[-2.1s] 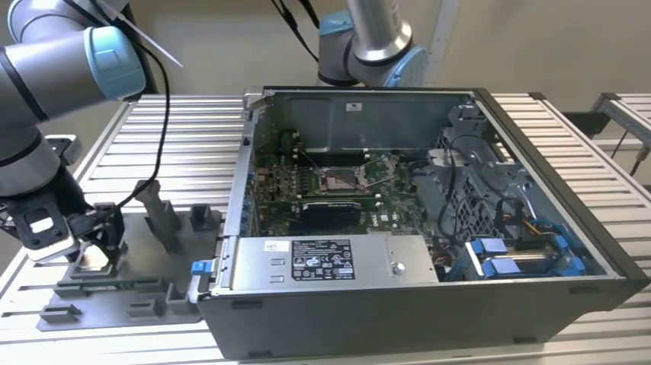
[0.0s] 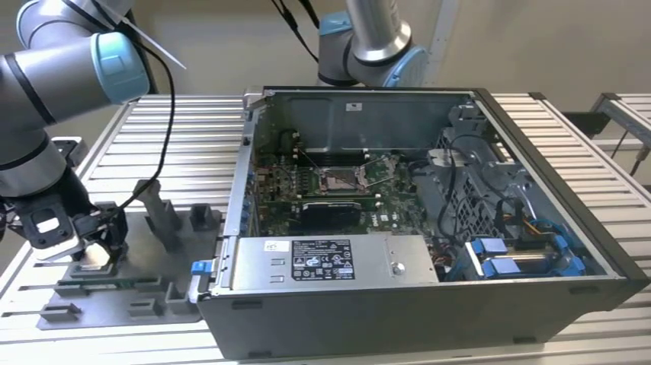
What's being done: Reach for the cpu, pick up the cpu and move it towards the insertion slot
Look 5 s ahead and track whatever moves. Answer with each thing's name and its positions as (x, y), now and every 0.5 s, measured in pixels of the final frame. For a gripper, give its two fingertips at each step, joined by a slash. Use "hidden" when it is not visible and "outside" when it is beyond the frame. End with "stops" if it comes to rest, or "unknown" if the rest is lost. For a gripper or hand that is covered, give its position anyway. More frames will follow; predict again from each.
silver CPU chip: (96, 259) (95, 258) (95, 257) (95, 256) (90, 251) (84, 244) (79, 239) (75, 233) (71, 228) (68, 224) (64, 219)
black two-finger gripper: (83, 262)/(112, 255) (82, 260)/(112, 254) (82, 259)/(111, 253) (81, 258)/(111, 252) (75, 252)/(107, 247) (68, 245)/(104, 240) (62, 238)/(100, 235) (58, 232)/(97, 230) (54, 228)/(94, 226) (50, 223)/(90, 221) (46, 219)/(87, 217)

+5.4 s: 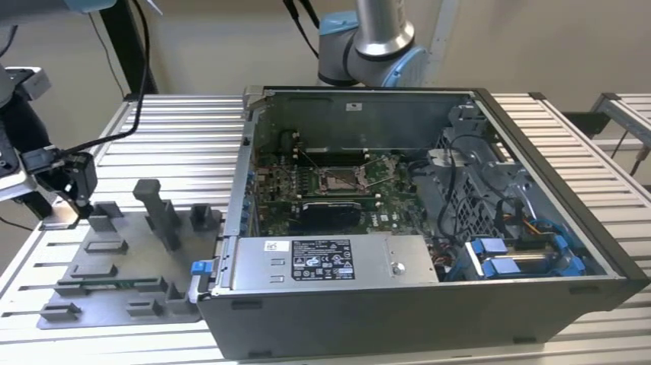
silver CPU chip: (61, 215) (56, 210) (47, 200) (37, 188) (27, 176) (18, 165) (9, 153) (5, 149) (5, 148) (12, 147) (16, 147)
black two-finger gripper: (43, 215)/(84, 213) (37, 208)/(80, 207) (28, 199)/(73, 198) (16, 187)/(65, 186) (9, 174)/(57, 174) (1, 162)/(48, 162) (0, 150)/(40, 150) (0, 146)/(37, 145) (0, 145)/(37, 144) (0, 144)/(43, 144) (0, 144)/(46, 144)

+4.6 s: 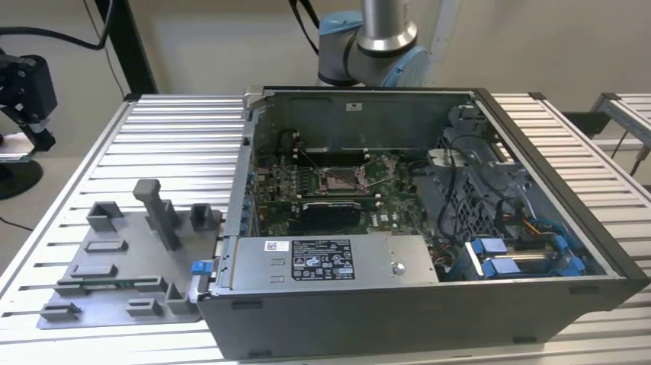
silver CPU chip: (13, 147) (16, 147) (17, 147) (17, 147) (23, 147) (30, 146) (36, 146) (43, 146) (52, 146) (61, 145) (69, 145)
black two-finger gripper: (0, 144)/(45, 144) (0, 144)/(47, 144) (0, 144)/(47, 144) (0, 144)/(48, 144) (6, 144)/(54, 144) (12, 144)/(60, 144) (18, 144)/(66, 144) (24, 144)/(73, 144) (34, 144)/(82, 143) (43, 144)/(92, 143) (51, 144)/(100, 143)

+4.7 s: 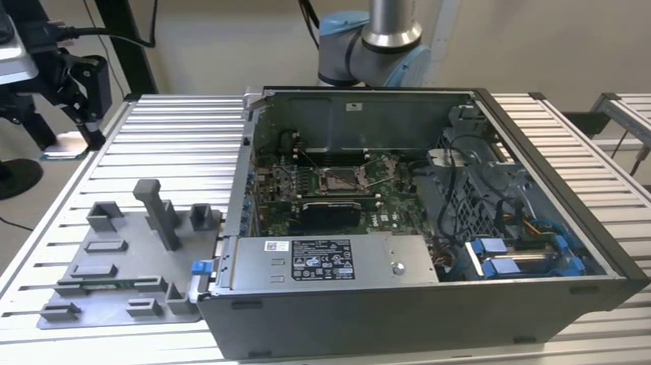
silver CPU chip: (65, 145) (72, 145) (80, 145) (88, 145) (95, 145) (101, 144) (108, 144) (114, 144) (120, 144) (127, 144) (134, 144)
black two-finger gripper: (47, 144)/(96, 143) (54, 144)/(102, 143) (62, 144)/(109, 143) (70, 143)/(117, 143) (77, 143)/(123, 143) (83, 143)/(130, 143) (89, 143)/(136, 143) (96, 143)/(142, 143) (102, 143)/(148, 143) (110, 143)/(155, 142) (116, 143)/(161, 142)

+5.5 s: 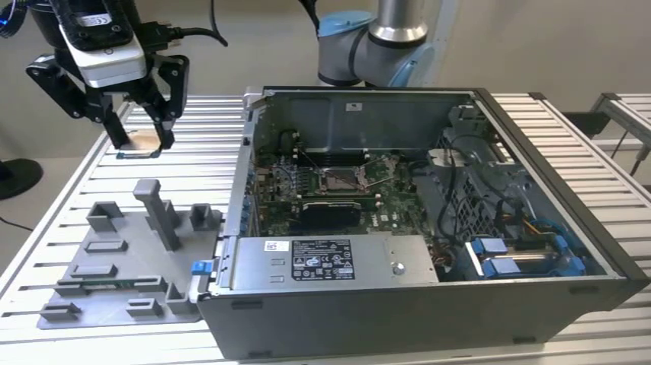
silver CPU chip: (139, 143) (145, 143) (151, 143) (157, 143) (162, 143) (168, 143) (175, 142) (180, 142) (185, 142) (188, 142) (191, 142)
black two-finger gripper: (121, 143)/(167, 142) (127, 143)/(172, 142) (133, 143)/(178, 142) (139, 143)/(183, 142) (144, 143)/(188, 142) (150, 143)/(194, 142) (155, 142)/(199, 142) (161, 142)/(204, 142) (165, 142)/(209, 142) (169, 142)/(212, 142) (172, 142)/(215, 142)

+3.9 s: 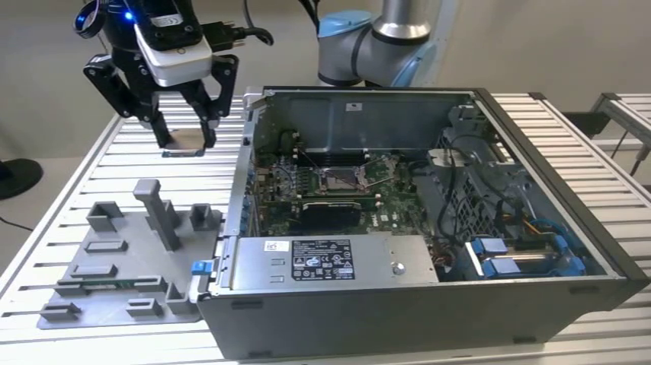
silver CPU chip: (184, 142) (187, 142) (191, 142) (194, 142) (195, 142) (198, 142) (203, 142) (208, 141) (214, 141) (219, 141) (228, 141)
black two-finger gripper: (165, 142)/(209, 142) (168, 142)/(212, 142) (171, 142)/(214, 142) (175, 142)/(217, 142) (176, 142)/(219, 142) (178, 142)/(222, 142) (183, 142)/(226, 142) (188, 142)/(232, 142) (193, 142)/(238, 141) (199, 142)/(244, 141) (207, 141)/(252, 141)

